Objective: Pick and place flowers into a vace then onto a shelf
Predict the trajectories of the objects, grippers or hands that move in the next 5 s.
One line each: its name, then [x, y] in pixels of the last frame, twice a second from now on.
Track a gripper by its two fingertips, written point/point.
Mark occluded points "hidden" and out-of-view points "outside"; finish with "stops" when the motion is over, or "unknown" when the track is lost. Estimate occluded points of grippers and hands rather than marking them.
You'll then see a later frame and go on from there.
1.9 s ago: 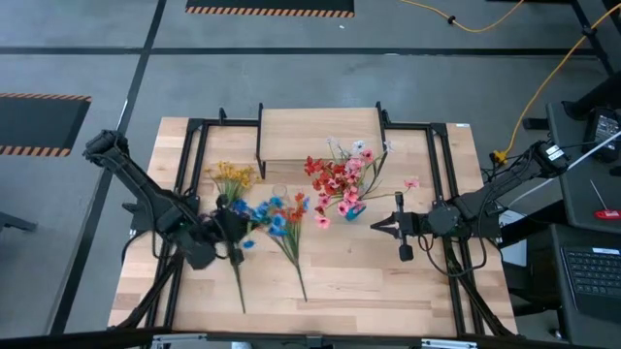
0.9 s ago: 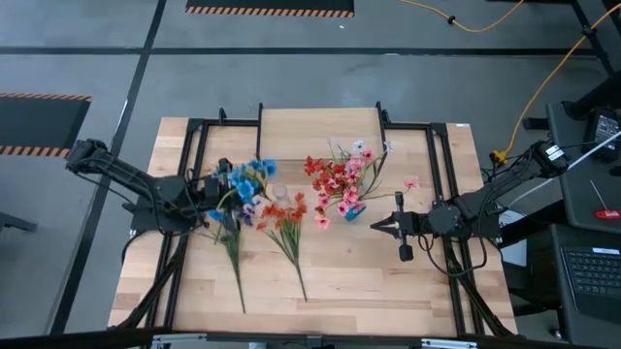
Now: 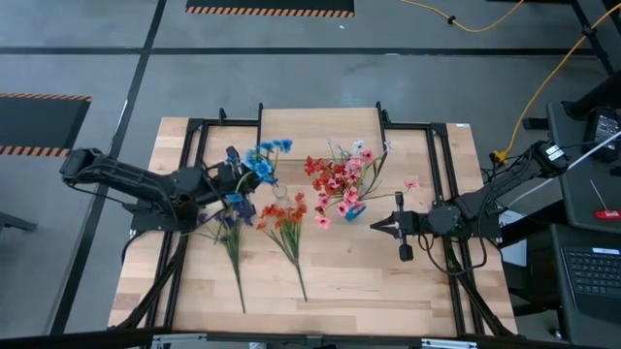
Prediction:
blue flower bunch: [261, 170] [278, 176] [278, 176] [273, 179] [272, 176] [272, 174] [272, 182] [274, 187] stops
robot's left gripper: [273, 169]/[273, 169] [283, 176]/[283, 177] [282, 176]/[282, 177] [279, 181]/[280, 182] [277, 174]/[279, 177] [276, 176]/[280, 185] [272, 184]/[277, 193] [268, 198]/[272, 207] [266, 209]/[270, 217] [246, 210]/[250, 216] [223, 203]/[229, 208]

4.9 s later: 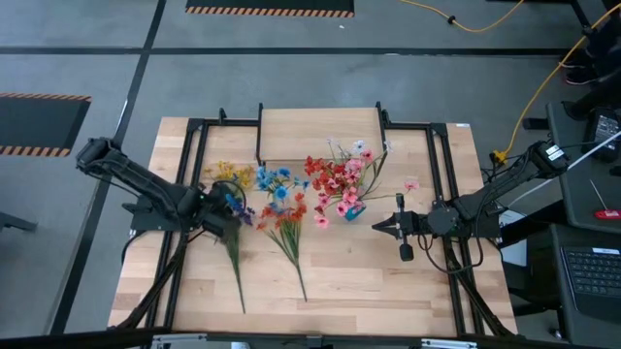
robot's left gripper: [225, 204]/[231, 209] [219, 197]/[227, 203] [221, 193]/[230, 200] [220, 202]/[228, 209] [223, 202]/[230, 210] [224, 200]/[231, 208] [225, 202]/[233, 209] [232, 203]/[238, 210] [231, 200]/[238, 207] [225, 198]/[233, 205] [226, 198]/[234, 205]

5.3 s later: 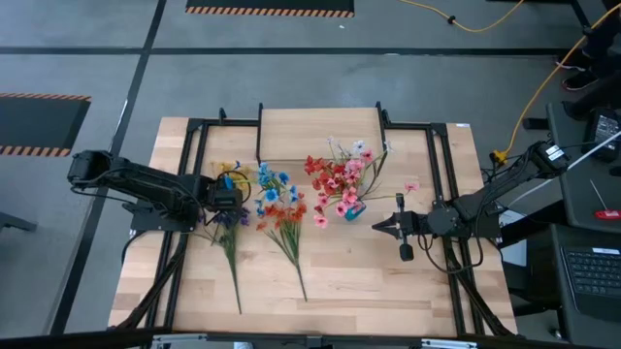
blue flower bunch: [270, 189] [270, 189] [270, 189] [271, 189] [272, 189] [274, 190] [277, 192] [278, 192] [279, 192] stops
yellow flower bunch: [231, 190] [233, 190] [238, 190] [243, 182] [249, 174] [255, 167] [262, 162] [263, 159] [263, 155] [268, 158] [274, 162]
robot's left gripper: [223, 202]/[230, 209] [227, 202]/[233, 207] [229, 204]/[229, 205] [229, 193]/[229, 193] [237, 181]/[237, 181] [253, 184]/[254, 184] [261, 178]/[261, 178] [261, 170]/[261, 170] [269, 168]/[269, 168] [275, 170]/[275, 171] [279, 171]/[279, 172]

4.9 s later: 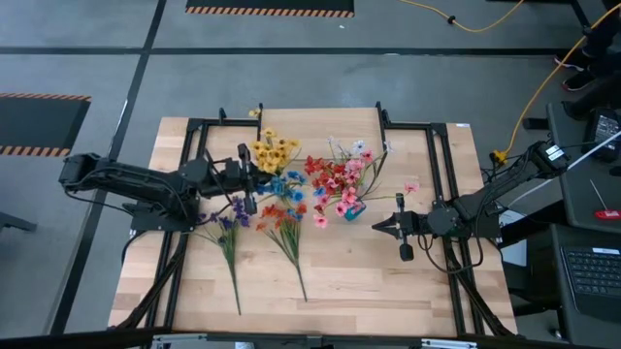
yellow flower bunch: [274, 161] [277, 164] [270, 161] [274, 163] [273, 164] [272, 164] [270, 166] [267, 170] stops
robot's left gripper: [280, 171]/[280, 171] [282, 174]/[282, 175] [276, 174]/[276, 174] [281, 175]/[281, 175] [282, 175]/[283, 176] [282, 174]/[283, 181] [278, 176]/[280, 186] [265, 178]/[267, 187] [261, 183]/[264, 191] [255, 185]/[258, 193] [248, 184]/[251, 192]

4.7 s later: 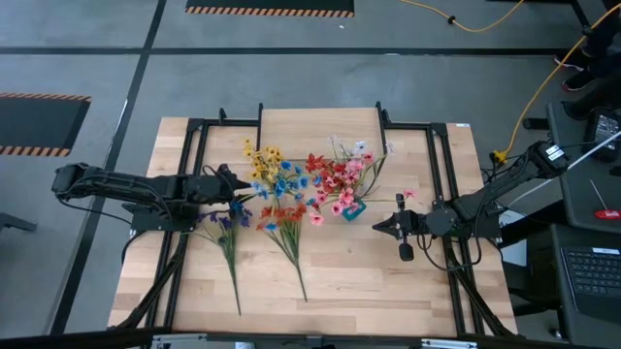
robot's left gripper: [254, 186]/[256, 195] [247, 186]/[250, 194] [250, 181]/[253, 189] [232, 186]/[234, 188] [233, 187]/[233, 187] [221, 193]/[221, 193] [217, 219]/[217, 219] [213, 248]/[214, 248] [219, 256]/[220, 256] [225, 254]/[229, 256] [223, 259]/[235, 264]

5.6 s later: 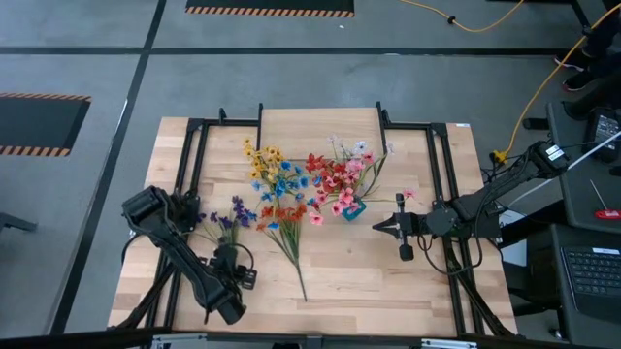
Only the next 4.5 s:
purple flower bunch: [227, 238] [229, 238] [242, 238] [252, 238] [264, 243] [269, 256] [272, 271] [276, 286] [254, 236] [239, 190]
robot's left gripper: [227, 263]/[240, 266] [230, 260]/[241, 262] [239, 261]/[240, 261] [249, 257]/[249, 258] [250, 262]/[250, 262] [269, 285]/[269, 285] [282, 290]/[282, 290] [264, 266]/[264, 266] [244, 212]/[244, 212] [252, 188]/[252, 189]

